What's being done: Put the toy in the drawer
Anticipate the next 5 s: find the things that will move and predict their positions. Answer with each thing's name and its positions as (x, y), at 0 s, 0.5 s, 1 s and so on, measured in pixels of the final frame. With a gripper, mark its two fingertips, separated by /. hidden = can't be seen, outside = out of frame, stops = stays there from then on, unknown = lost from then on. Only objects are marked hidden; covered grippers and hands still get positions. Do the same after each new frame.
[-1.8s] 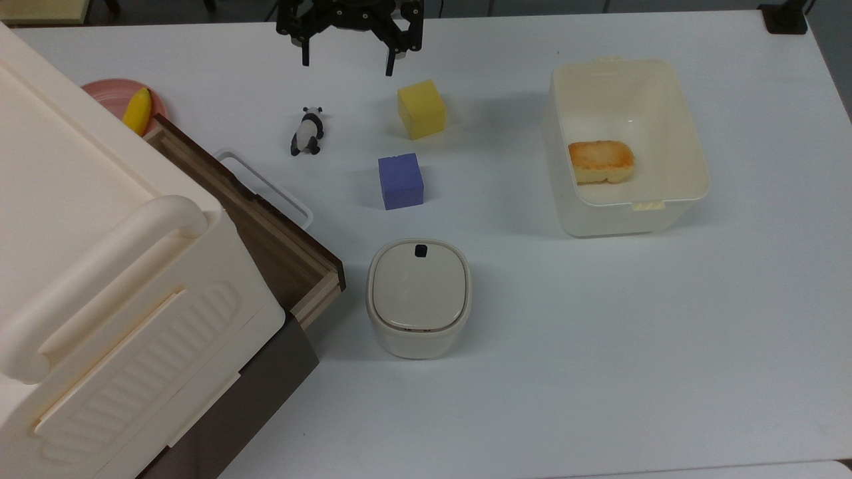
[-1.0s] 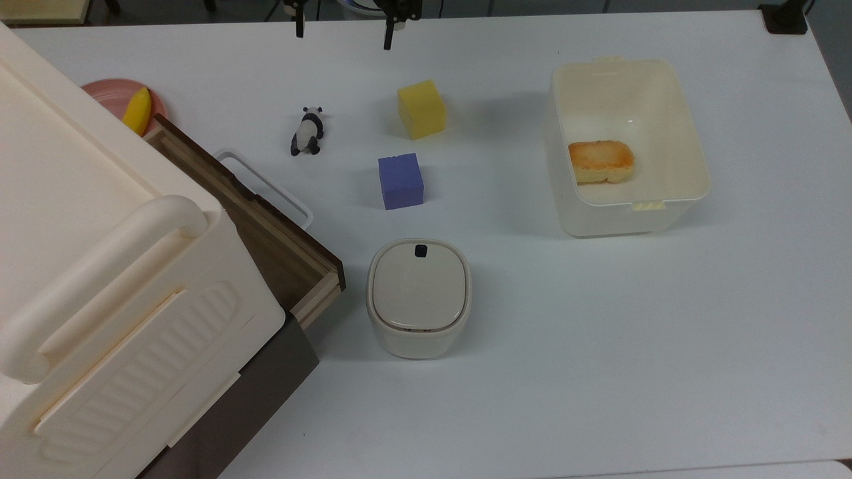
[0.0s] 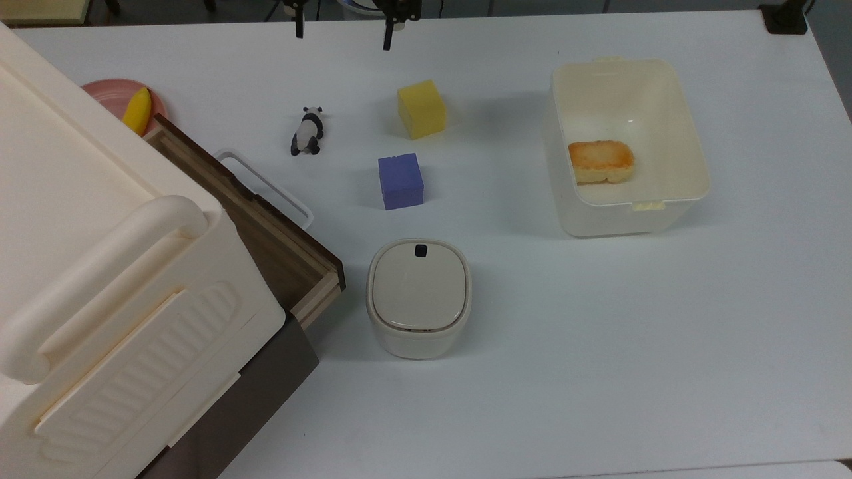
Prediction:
black robot gripper: (298, 37)/(386, 49) (298, 37)/(386, 49) (299, 37)/(386, 49) (296, 34)/(378, 37) outside outside (317, 26)/(390, 29) (296, 66)/(365, 69) (282, 81)/(349, 85) (274, 104)/(337, 108) (265, 114)/(327, 115)

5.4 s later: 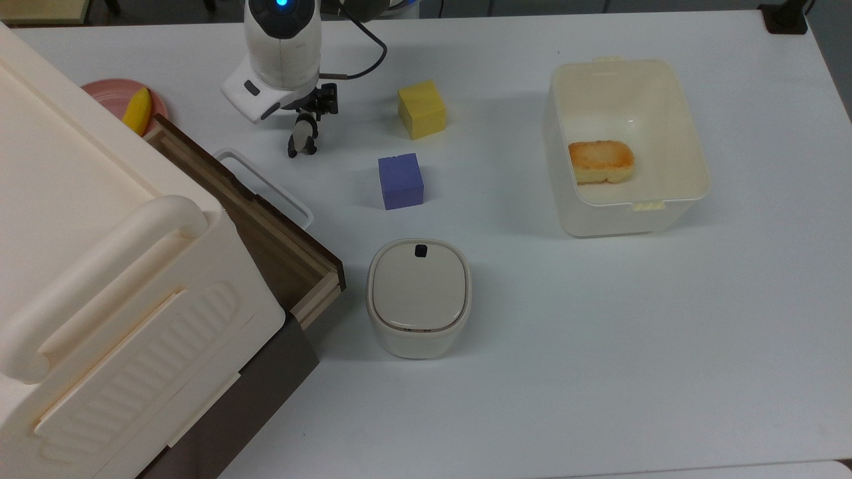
black and white panda toy: (304, 133) (300, 134) (300, 134) (300, 134) (300, 134) (301, 135) (303, 137) (299, 118) (295, 65) (260, 78) (218, 118)
black robot gripper: (258, 121)/(318, 120) (258, 125)/(310, 125) (261, 138)/(311, 129) (279, 139)/(322, 131) (286, 137)/(319, 132) (284, 138)/(330, 126) (292, 138)/(316, 133) (287, 119)/(315, 116) (279, 69)/(316, 69) (244, 81)/(283, 83) (205, 116)/(242, 125)

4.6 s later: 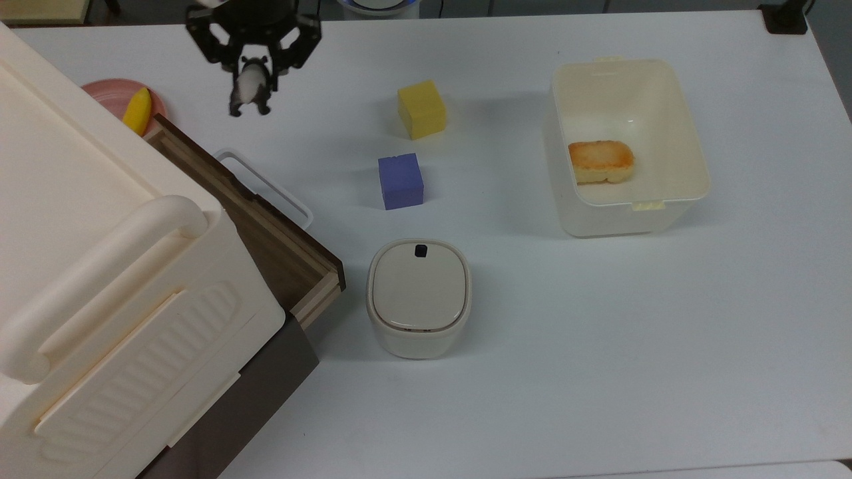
black and white panda toy: (250, 85) (208, 129) (170, 157) (172, 162) (190, 177) (196, 182) stops
black robot gripper: (234, 88)/(273, 90) (195, 125)/(231, 136) (157, 152)/(194, 165) (156, 155)/(195, 169) (140, 148)/(207, 176) (139, 145)/(215, 177) (169, 135)/(252, 158) (225, 66)/(316, 88) (267, 11)/(361, 27) (282, 5)/(371, 22) (281, 3)/(371, 19)

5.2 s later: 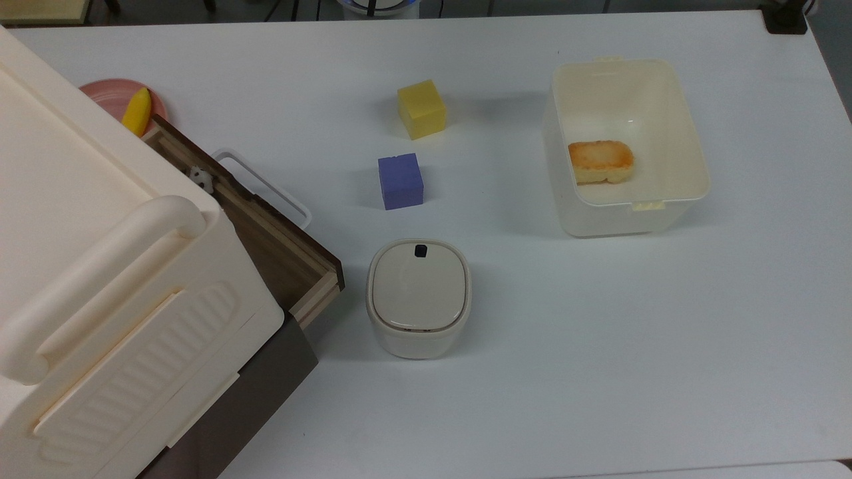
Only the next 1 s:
black robot gripper: (280, 1)/(370, 16) (278, 1)/(369, 15) (303, 4)/(391, 17)

